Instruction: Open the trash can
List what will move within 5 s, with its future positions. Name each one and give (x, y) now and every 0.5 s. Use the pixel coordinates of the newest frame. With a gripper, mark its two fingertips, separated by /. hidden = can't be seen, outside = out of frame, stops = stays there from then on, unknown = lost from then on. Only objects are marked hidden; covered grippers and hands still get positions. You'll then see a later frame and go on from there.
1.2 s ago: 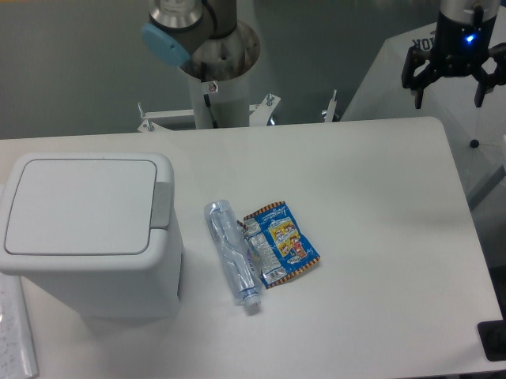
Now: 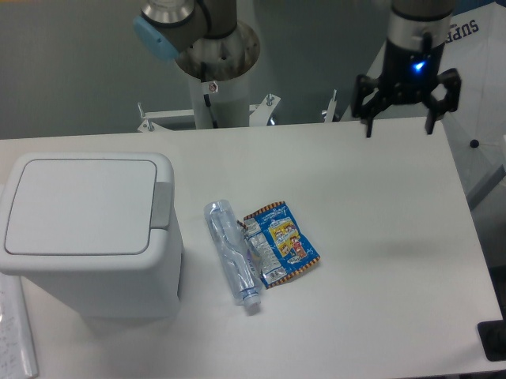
white trash can lid: (81, 207) (81, 207) (81, 207) (81, 207) (81, 207) (81, 207) (81, 207) (81, 207) (81, 207) (68, 202) (43, 194)
gripper: (427, 130)/(371, 134) (376, 147)/(320, 149) (314, 158)/(260, 161) (284, 184)/(228, 189) (260, 199)/(203, 202) (251, 204)/(195, 205) (244, 208)/(187, 209) (233, 211)/(176, 211) (229, 210)/(172, 211) stops

